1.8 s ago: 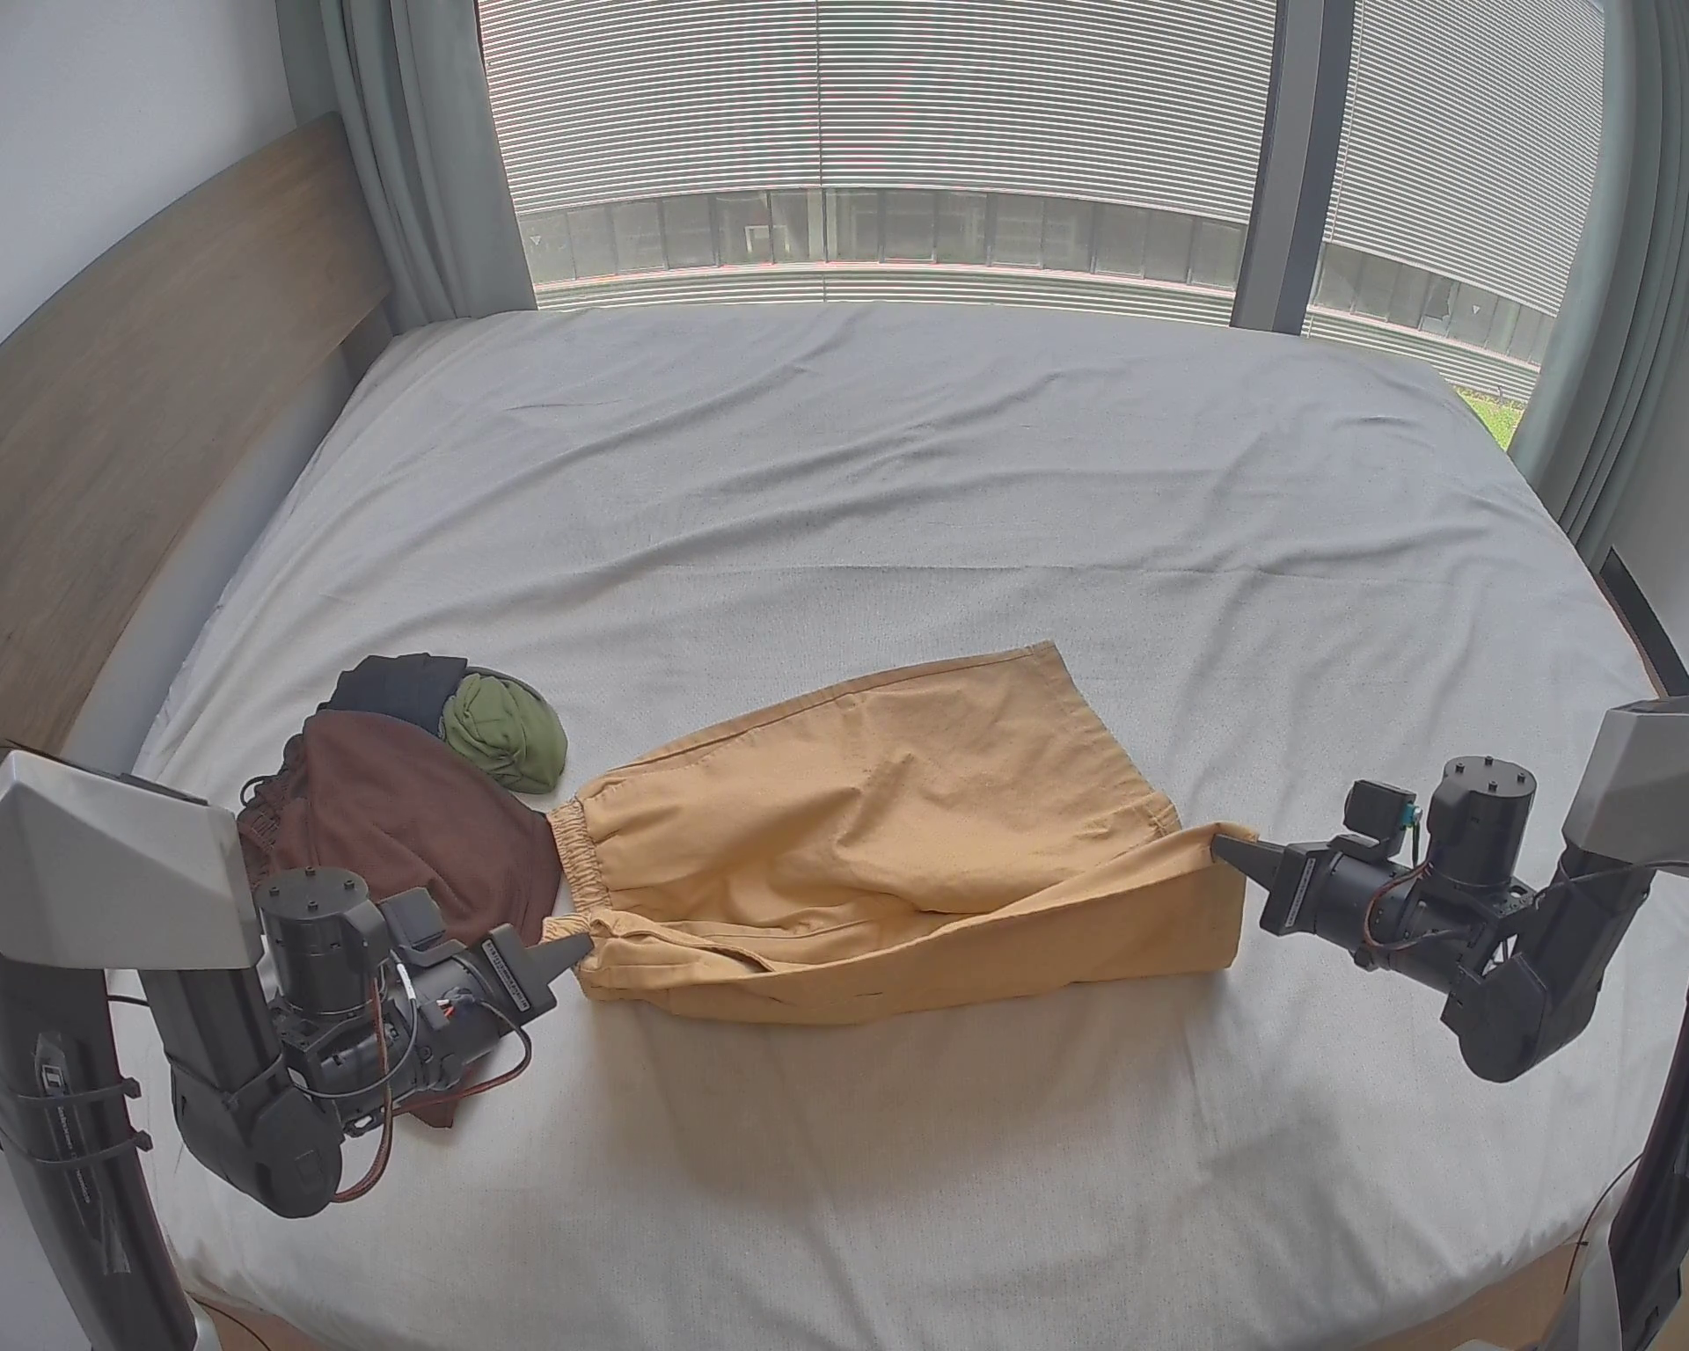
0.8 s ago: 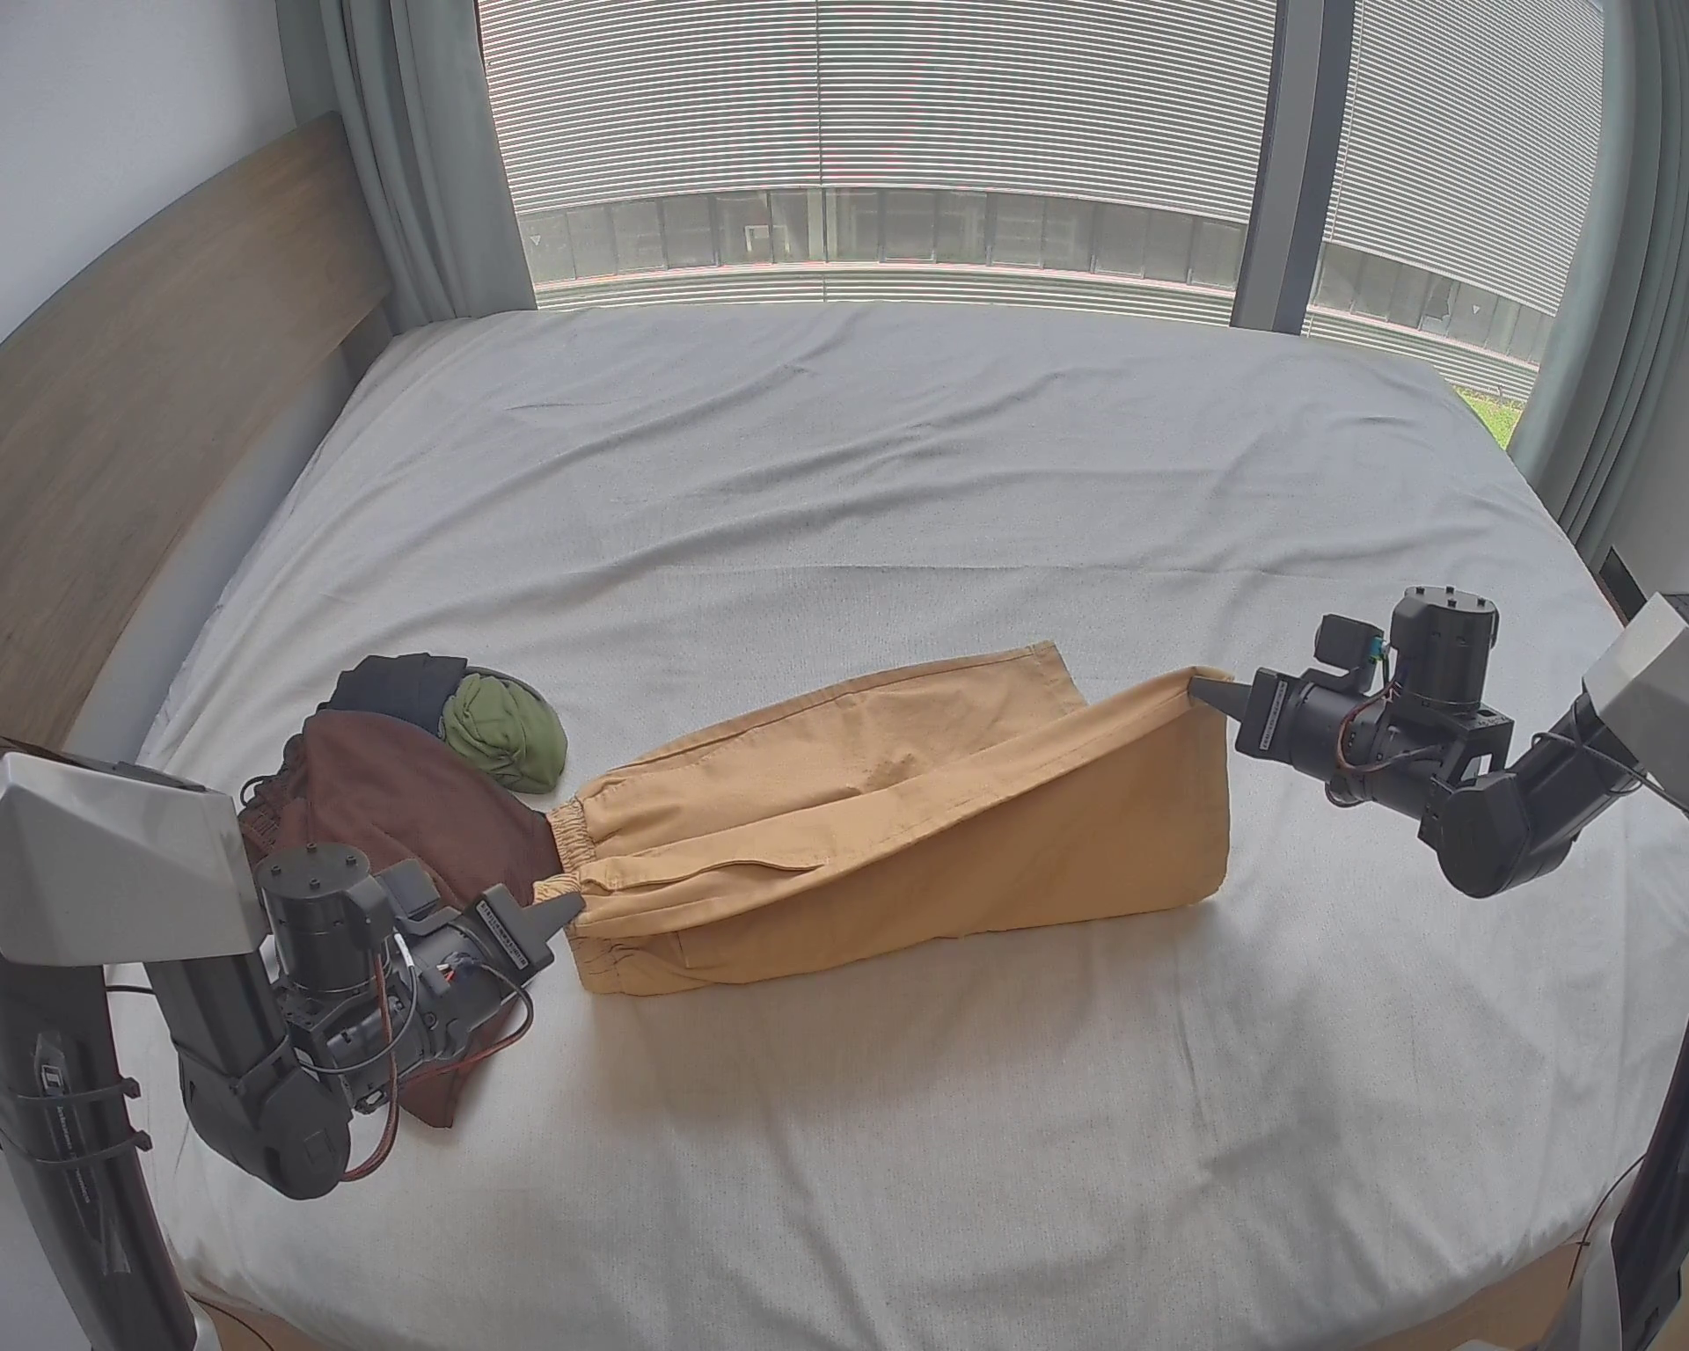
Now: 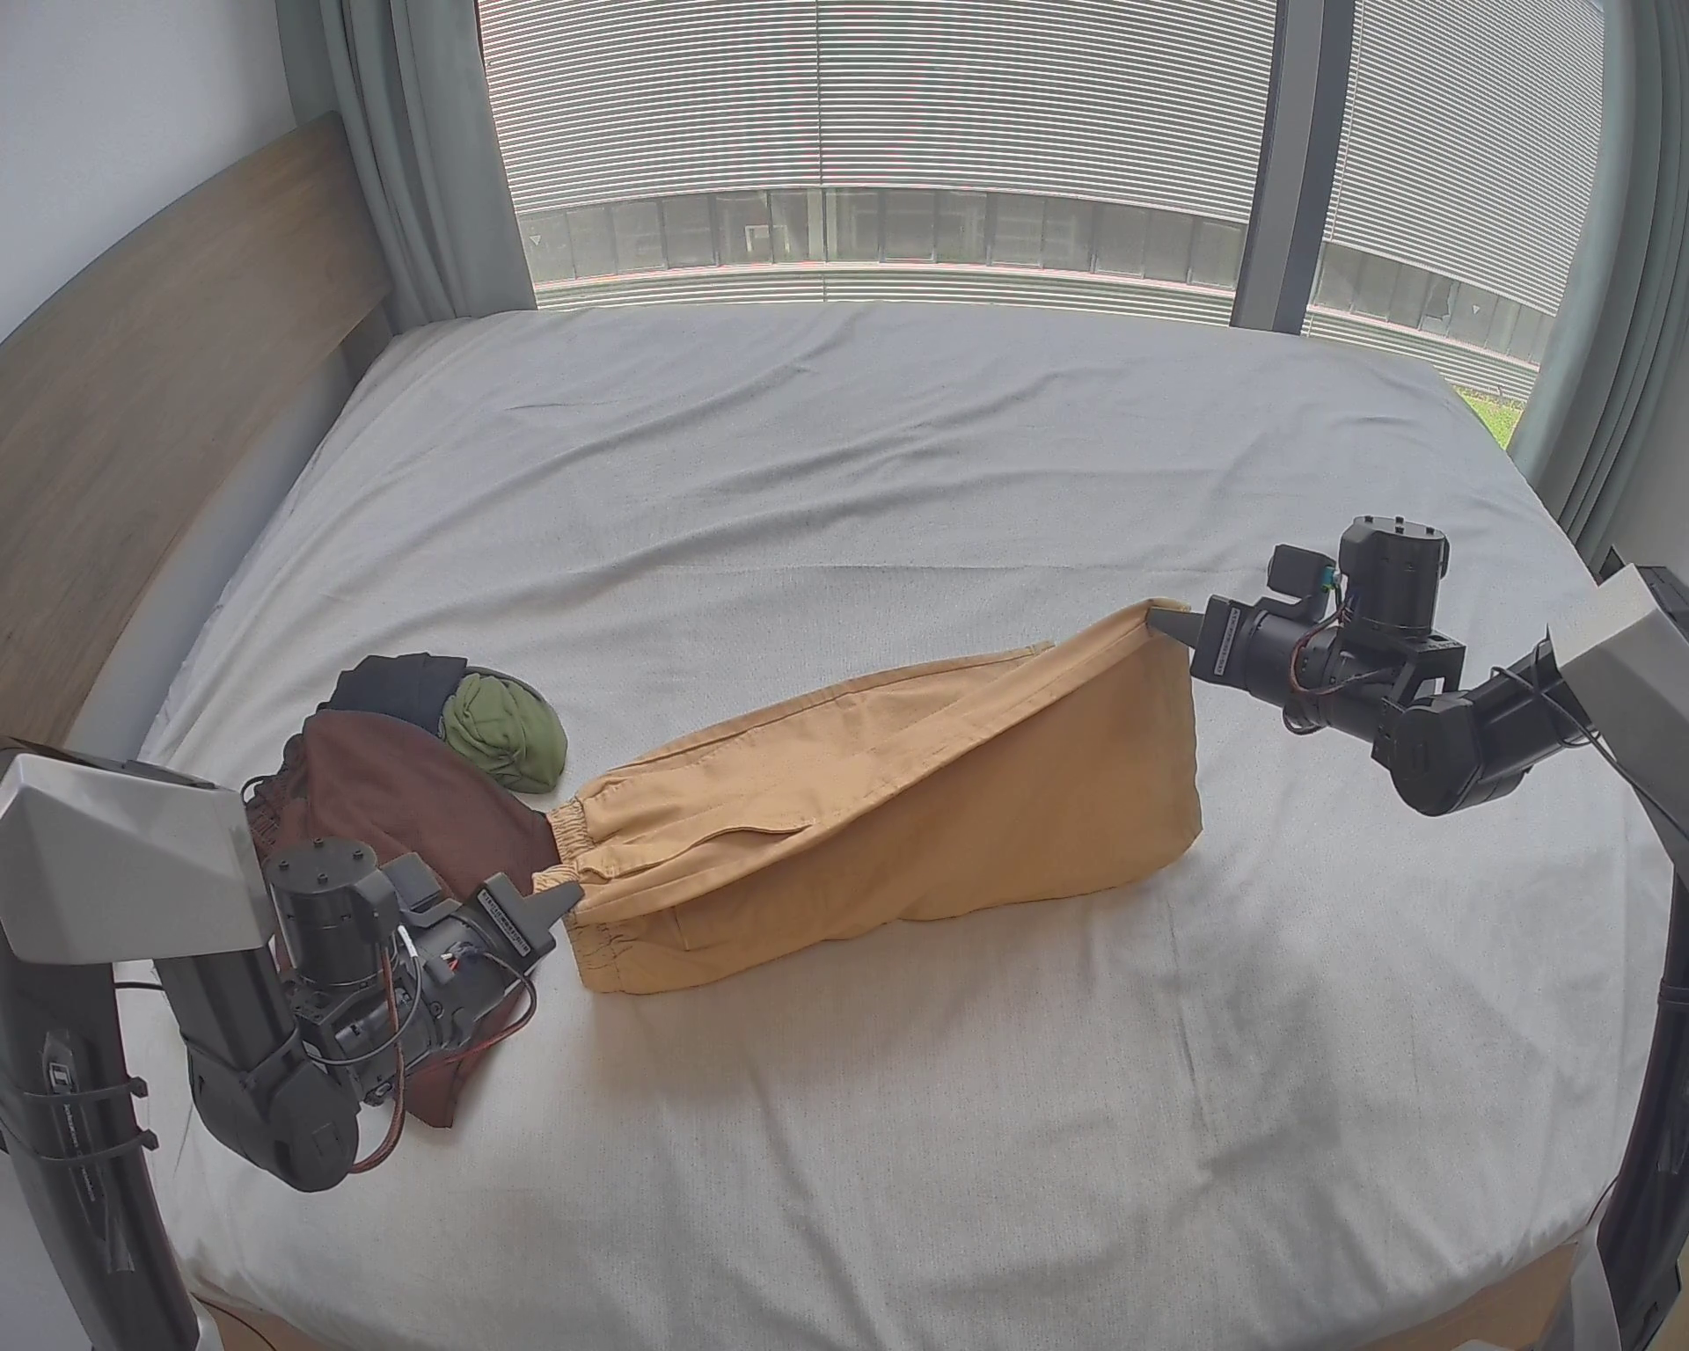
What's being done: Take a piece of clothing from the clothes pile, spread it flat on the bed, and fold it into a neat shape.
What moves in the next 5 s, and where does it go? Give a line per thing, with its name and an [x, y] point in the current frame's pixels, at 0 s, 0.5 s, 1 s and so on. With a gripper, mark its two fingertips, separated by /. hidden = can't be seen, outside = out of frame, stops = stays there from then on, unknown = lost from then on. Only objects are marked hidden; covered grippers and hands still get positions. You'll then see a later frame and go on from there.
robot's left gripper: [570, 893]/[575, 888] [565, 878]/[570, 872] [558, 861]/[563, 855] [556, 856]/[560, 850] [517, 866]/[566, 803] [495, 859]/[550, 783] [483, 832]/[536, 753] [519, 818]/[557, 726] [530, 833]/[571, 743] [525, 844]/[567, 754] [526, 847]/[568, 758]
robot's right gripper: [1156, 610]/[1161, 611] [1135, 586]/[1139, 587] [1112, 594]/[1117, 595] [1097, 604]/[1102, 605] [1058, 577]/[1133, 592] [1066, 610]/[1147, 626] [1073, 694]/[1154, 713] [1079, 715]/[1156, 736] [1083, 803]/[1158, 831] [1077, 849]/[1152, 879] [1053, 855]/[1126, 888]

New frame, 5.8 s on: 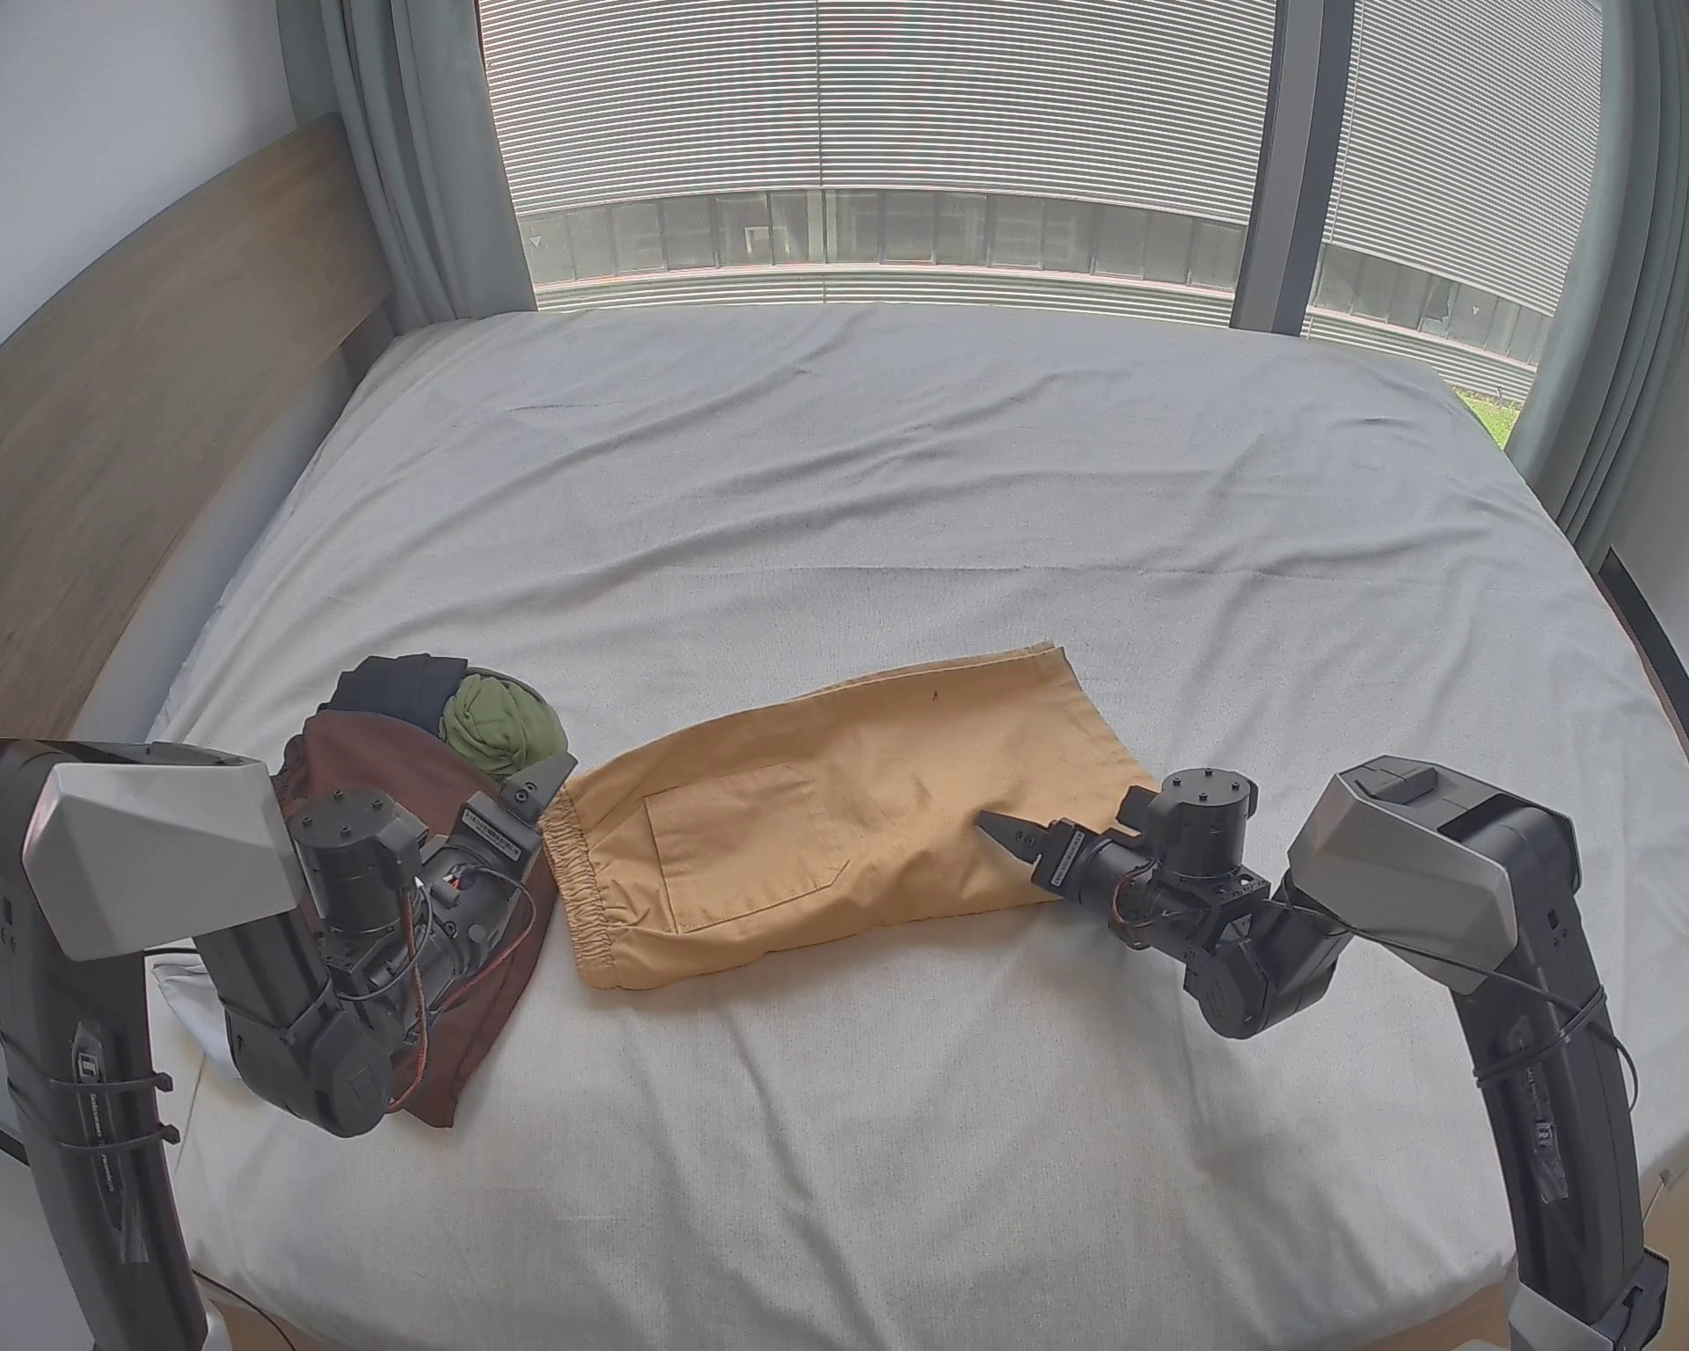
tan shorts: [868, 815] [871, 818] [887, 844] [934, 905] [974, 945] [982, 957] stops
robot's left gripper: [527, 850]/[569, 761] [532, 851]/[574, 762] [533, 854]/[575, 765] [534, 852]/[575, 762] [533, 850]/[575, 761] [543, 862]/[587, 774] [577, 946]/[646, 880] [608, 1007]/[686, 950] [650, 1026]/[732, 975] [661, 1041]/[752, 1000] [664, 1058]/[755, 1015]
robot's right gripper: [984, 819]/[1056, 851] [1025, 846]/[1029, 848] [1053, 886]/[1058, 888] [1110, 970]/[1115, 970] [1155, 1018]/[1161, 1018] [1117, 1062]/[1200, 1063] [1124, 1123]/[1209, 1113] [1070, 984]/[1149, 977] [1069, 961]/[1145, 960] [1075, 948]/[1150, 949] [1078, 934]/[1153, 934]

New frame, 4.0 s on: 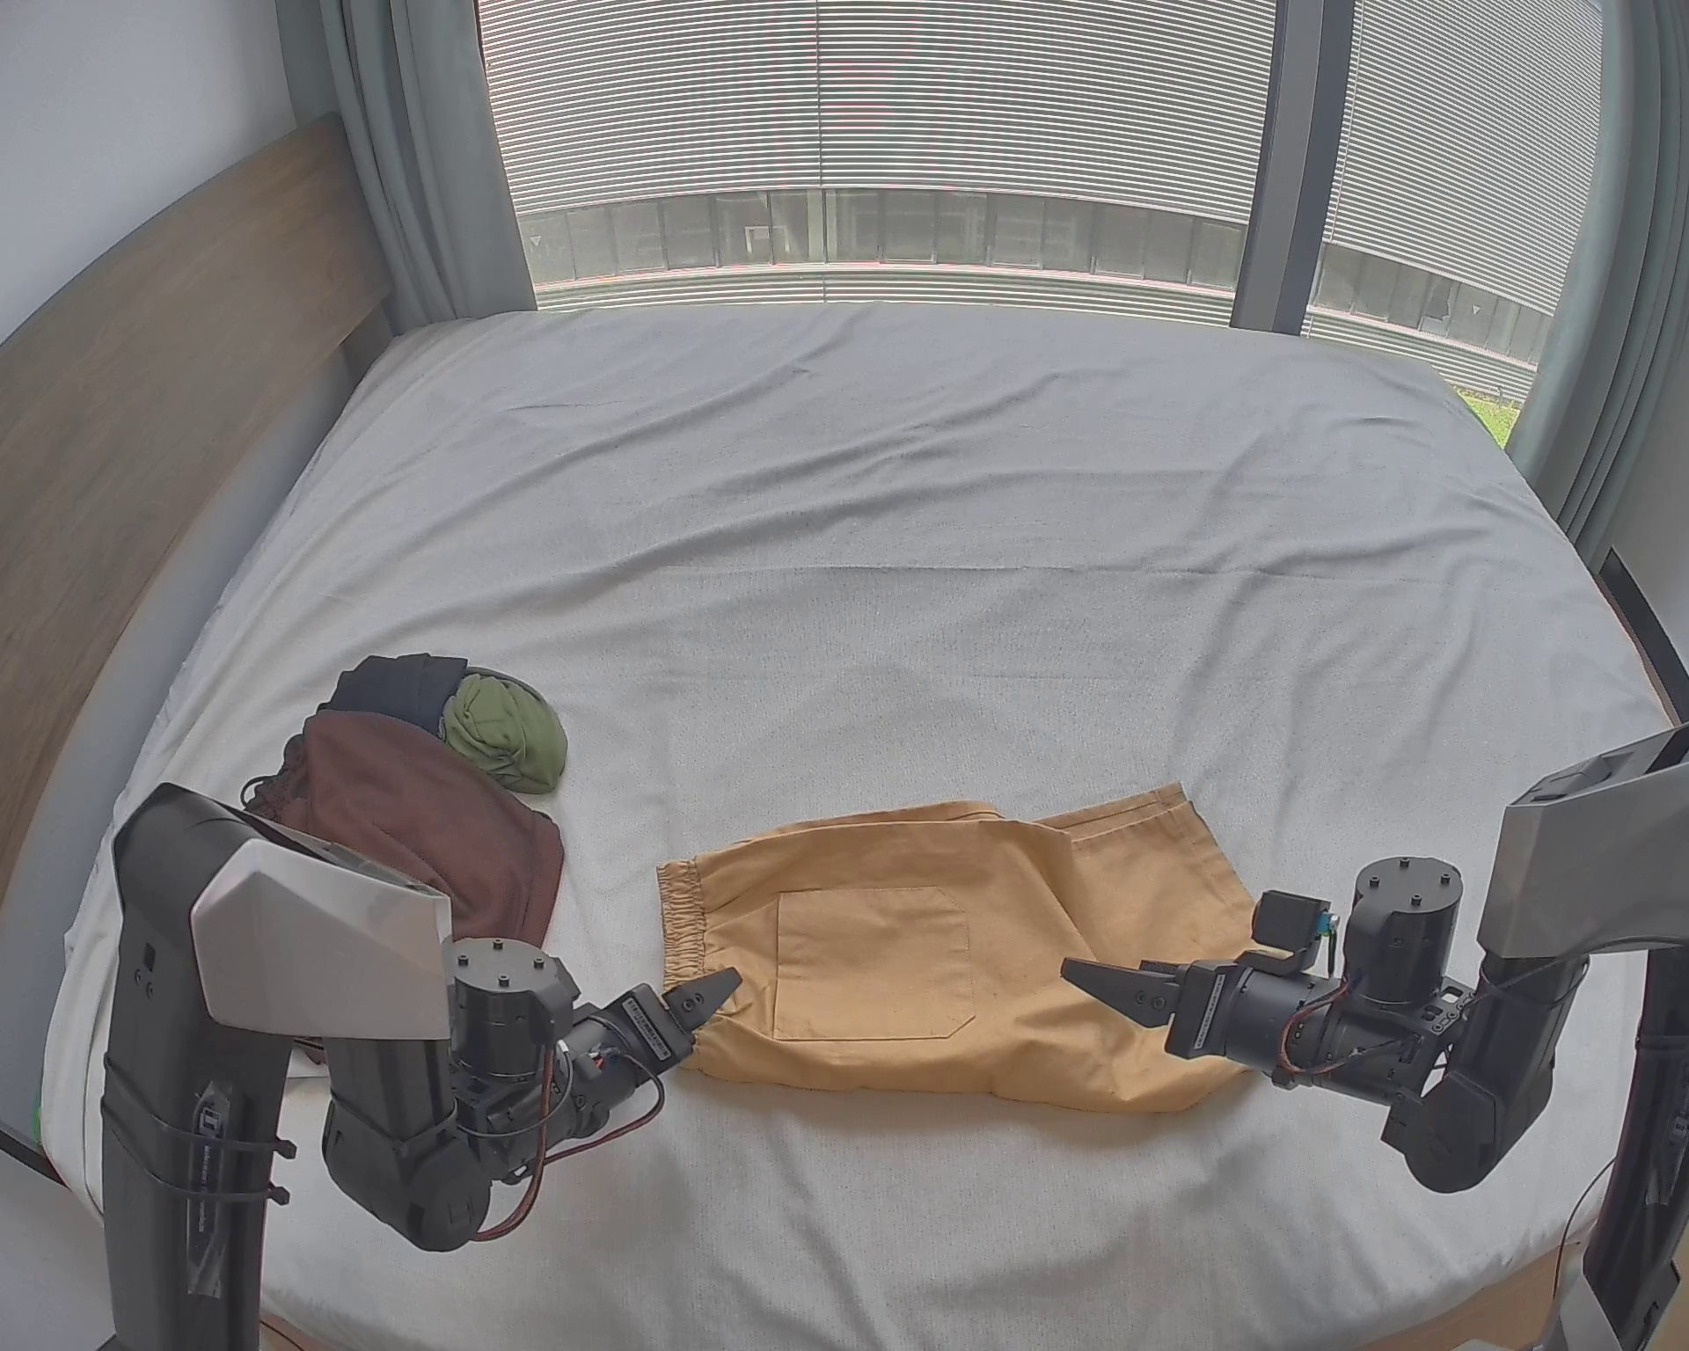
tan shorts: [982, 958] [982, 958] [982, 958] [982, 958] [982, 958] [982, 958] [976, 958] [938, 966] [906, 977] [916, 978] [947, 976]
robot's left gripper: [650, 1026]/[732, 975] [661, 1041]/[752, 1000] [664, 1058]/[755, 1015] [694, 1044]/[781, 996] [699, 1010]/[776, 951] [696, 999]/[764, 946] [706, 992]/[720, 982] [635, 982]/[649, 971] [584, 982]/[598, 970] [626, 967]/[641, 956] [713, 953]/[731, 946]
robot's right gripper: [1069, 961]/[1145, 960] [1075, 948]/[1150, 949] [1078, 934]/[1153, 934] [1080, 930]/[1154, 930] [1080, 929]/[1154, 930] [1081, 927]/[1154, 928] [1082, 926]/[1156, 927] [1087, 924]/[1160, 926] [1086, 926]/[1160, 928] [1114, 904]/[1186, 910] [1157, 862]/[1225, 876]

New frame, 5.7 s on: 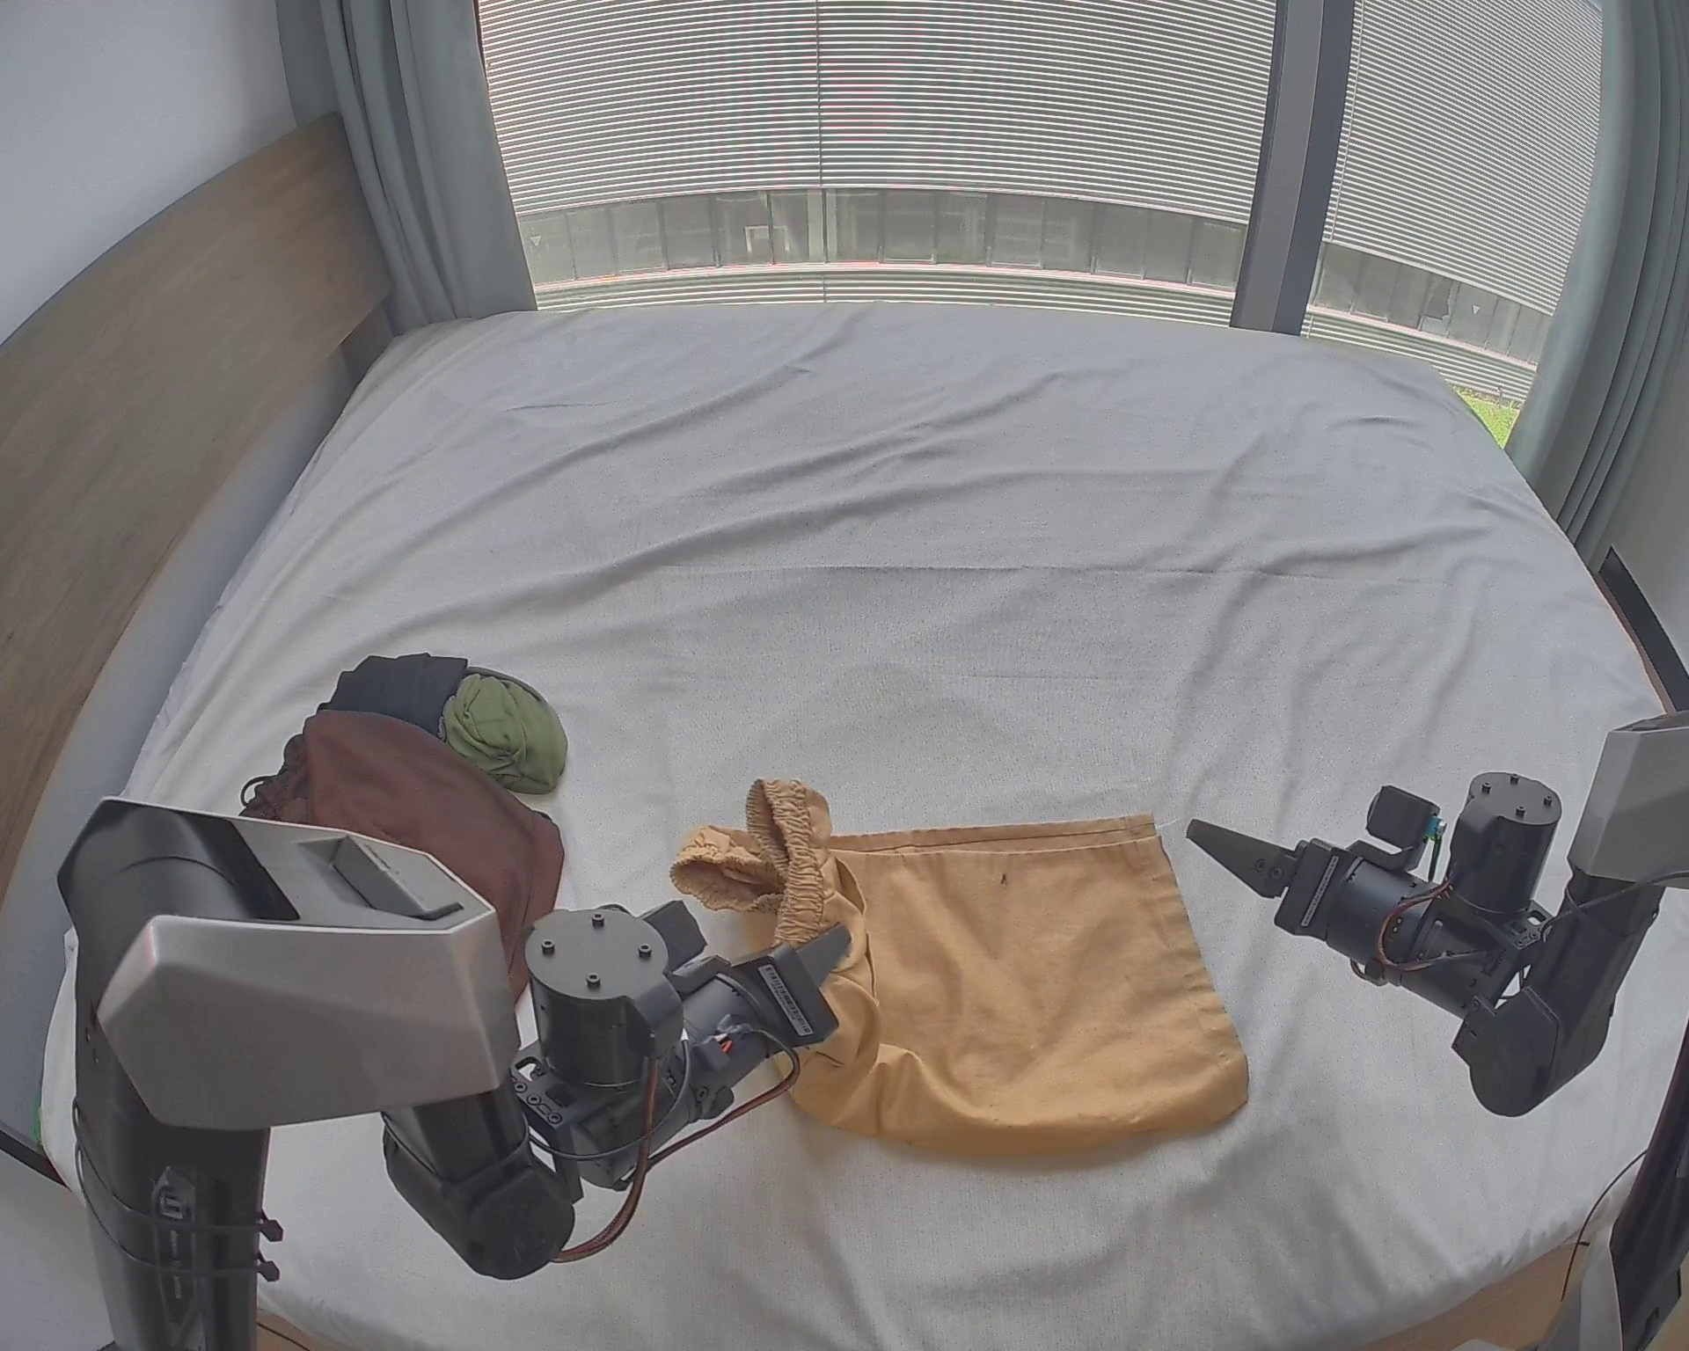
tan shorts: [982, 974] [1008, 969] [1031, 968] [1046, 972] [1056, 979] [1067, 986] stops
robot's left gripper: [820, 936]/[839, 930] [923, 920]/[944, 917] [1010, 912]/[1031, 910] [1086, 926]/[1108, 924] [1113, 951]/[1134, 949] [1067, 955]/[1182, 946] [967, 952]/[1082, 933] [796, 958]/[907, 933] [603, 1001]/[696, 995] [460, 978]/[543, 993] [453, 989]/[536, 1001]
robot's right gripper: [1196, 823]/[1260, 842] [1207, 809]/[1270, 828] [1209, 806]/[1272, 826] [1210, 806]/[1272, 826] [1243, 769]/[1302, 795] [1246, 767]/[1305, 793] [1241, 774]/[1301, 799] [1228, 793]/[1289, 817] [1212, 820]/[1275, 842] [1191, 880]/[1259, 891] [1141, 935]/[1212, 938]

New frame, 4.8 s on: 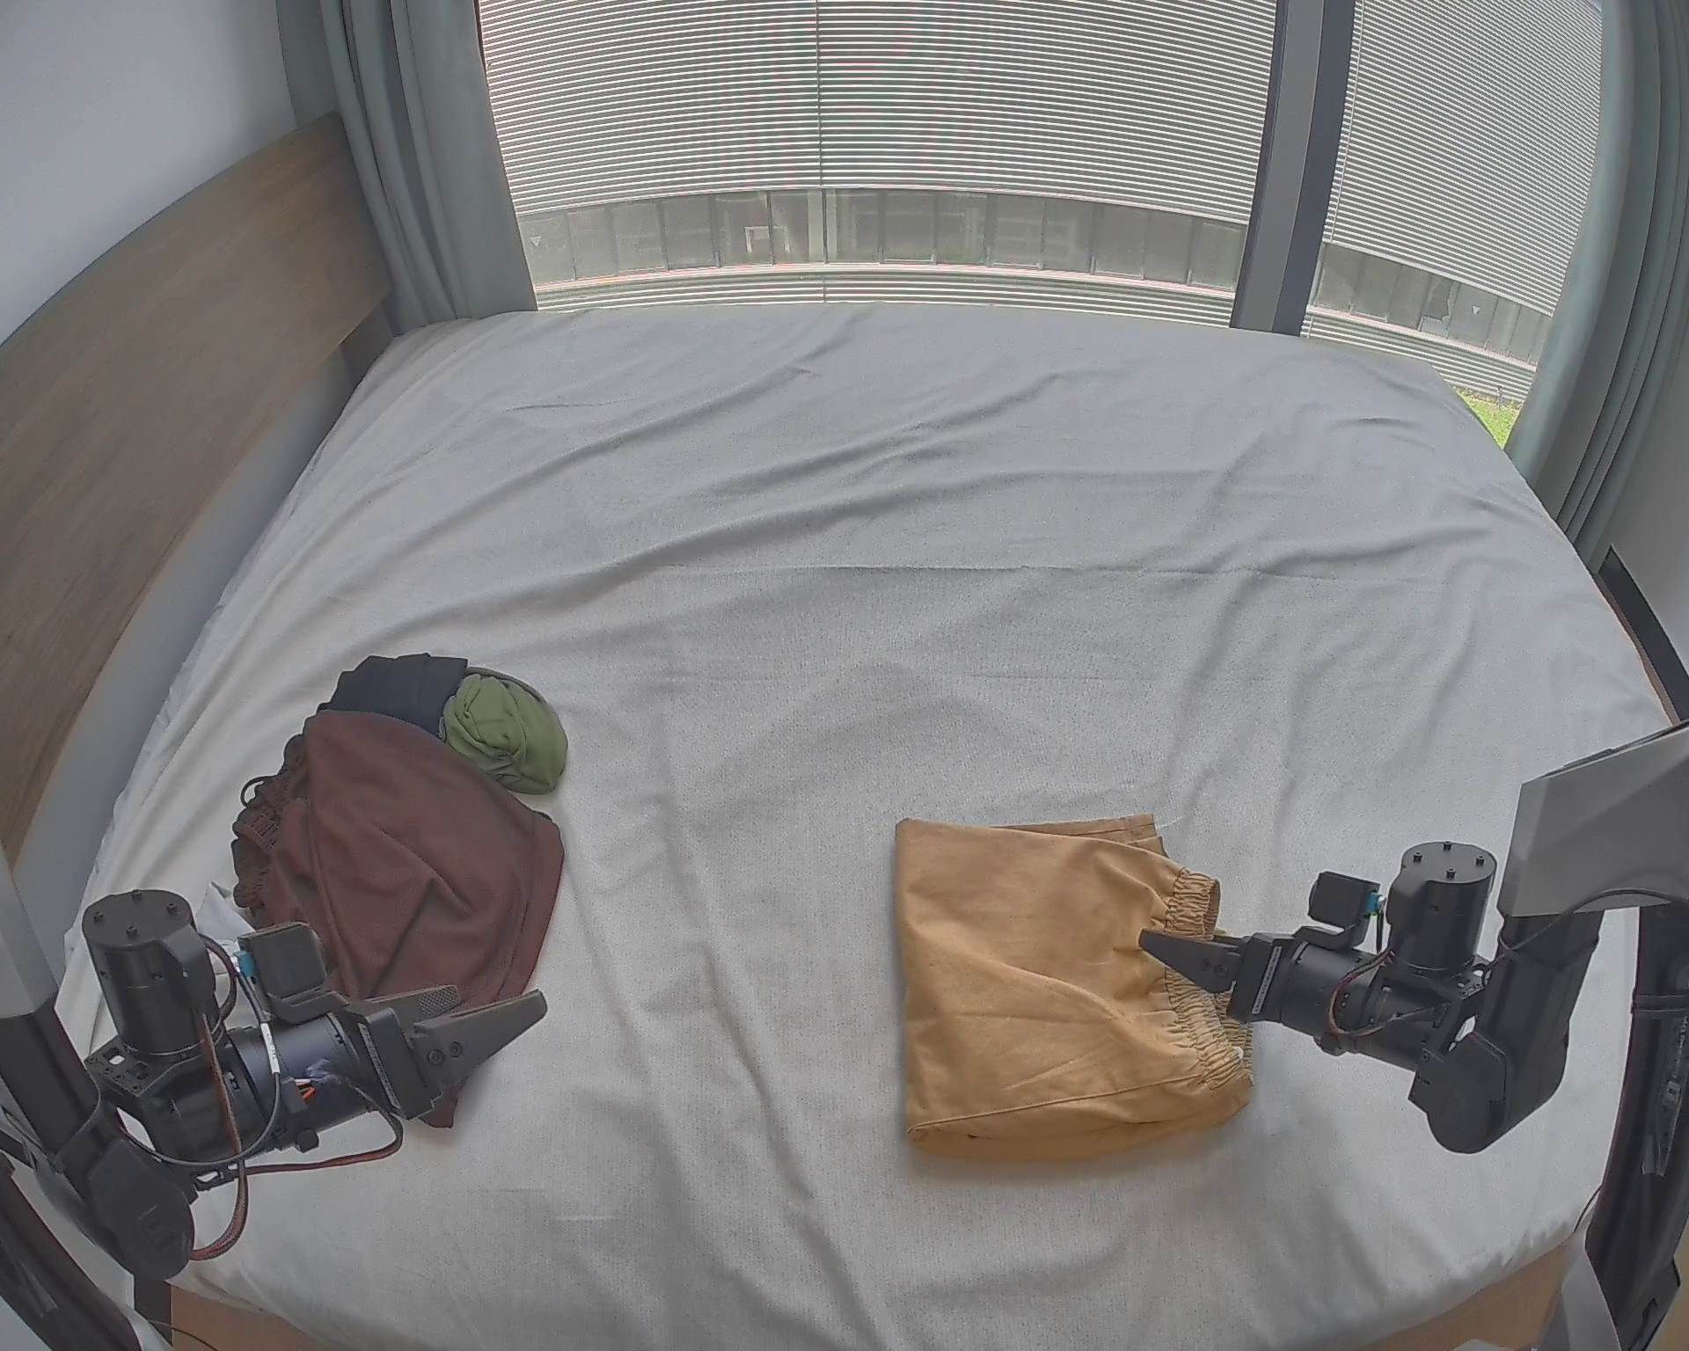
robot's left gripper: [454, 989]/[537, 1001] [456, 991]/[539, 1003] [460, 996]/[543, 1007] [464, 1001]/[547, 1013] stops
robot's right gripper: [1148, 930]/[1219, 933] [1137, 929]/[1208, 933] [1160, 928]/[1186, 930] [1202, 914]/[1206, 914] [1217, 916]/[1222, 916] [1199, 907]/[1271, 918] [1199, 973]/[1272, 982] [1161, 1041]/[1234, 1048] [1125, 1051]/[1194, 1066] [1144, 1048]/[1174, 1055] [1139, 1048]/[1153, 1051]

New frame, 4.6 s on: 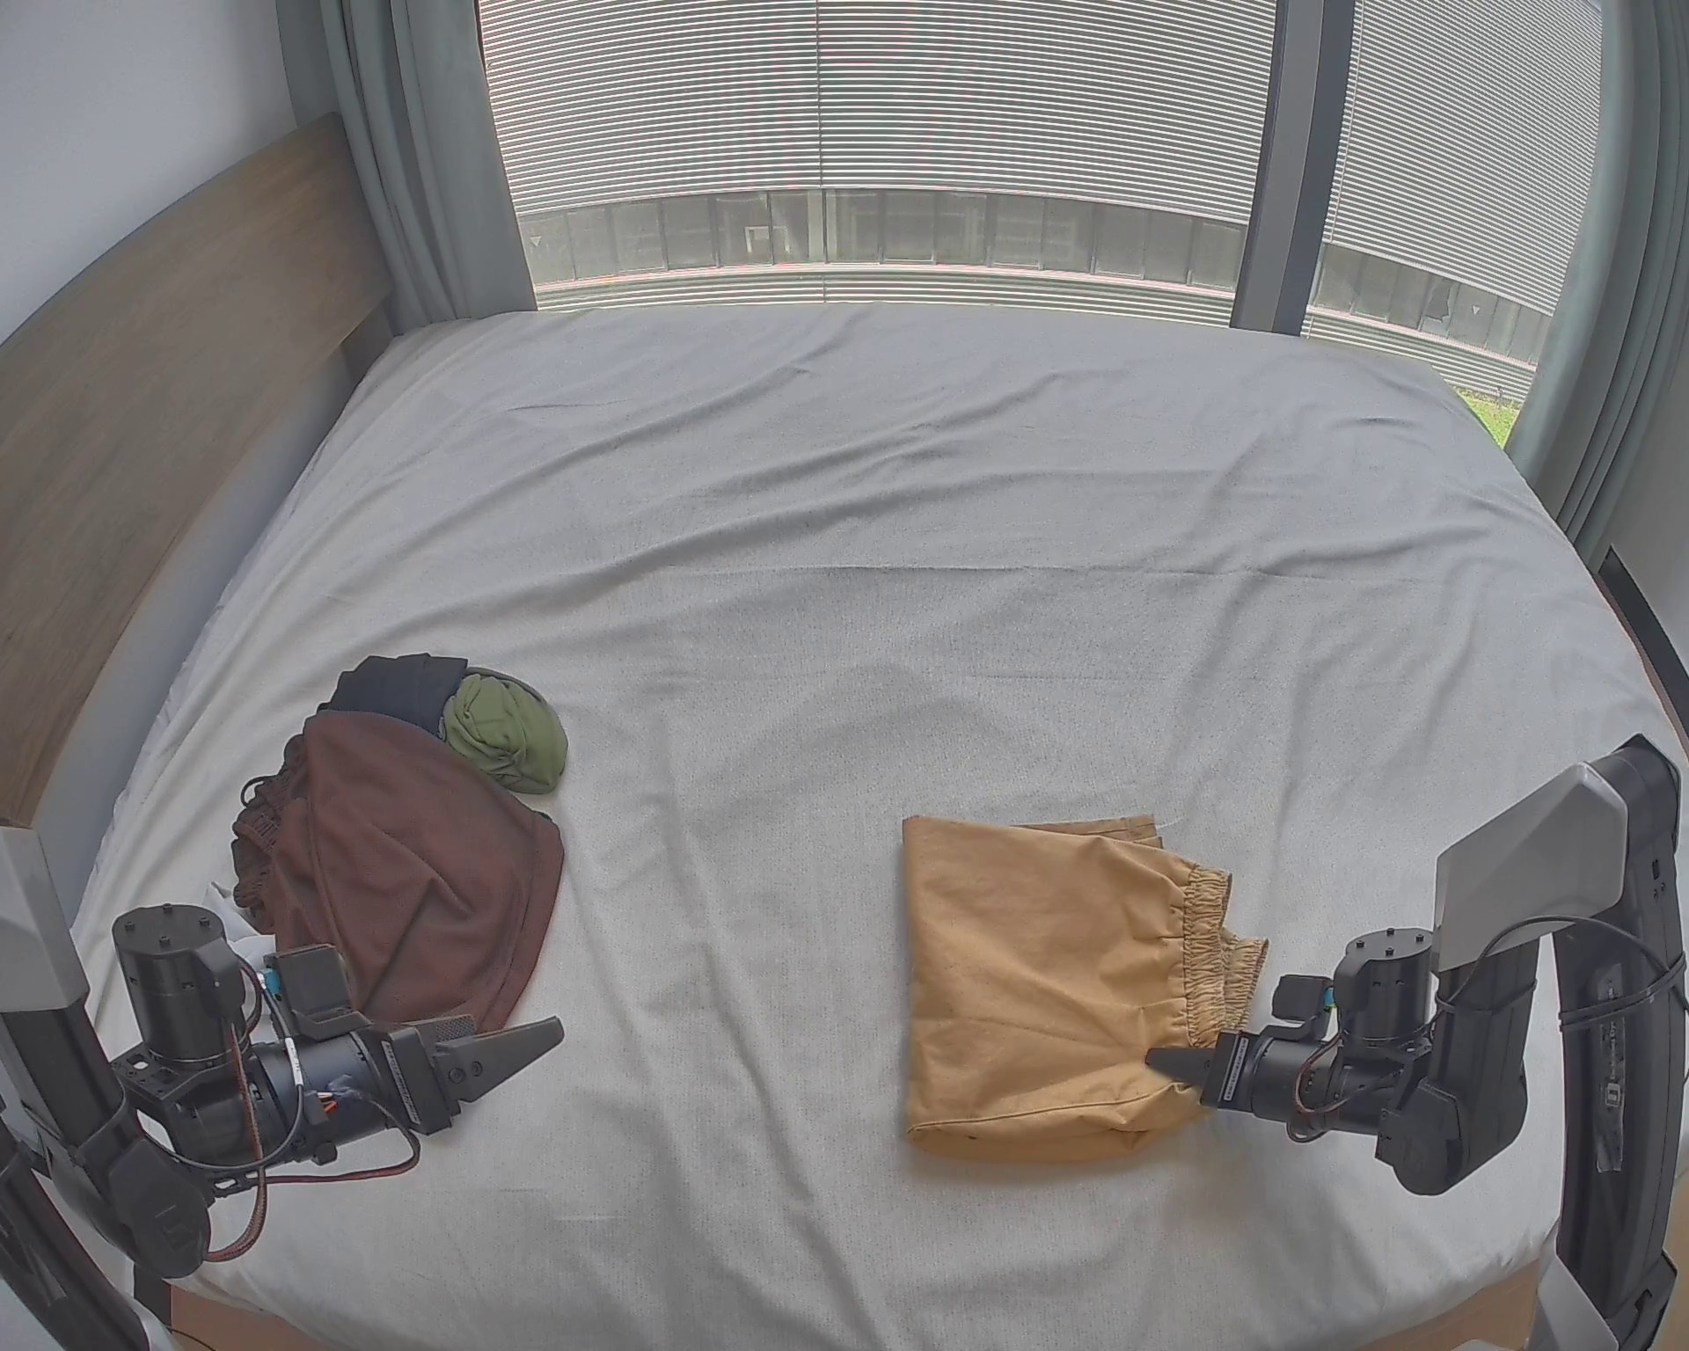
tan shorts: [1069, 987] [1057, 972] [1045, 958] [1006, 876] [968, 794] [929, 712] [887, 660] [890, 740] [921, 790] [930, 798] [932, 800]
robot's right gripper: [1153, 1051]/[1166, 1053] [1134, 1037]/[1148, 1039] [1109, 962]/[1119, 961] [1075, 869]/[1082, 866] [1041, 710]/[1046, 713] [988, 628]/[995, 634] [937, 583]/[945, 590] [948, 705]/[959, 708] [1014, 801]/[1025, 803] [1009, 816]/[1051, 823] [1104, 696]/[1159, 713]

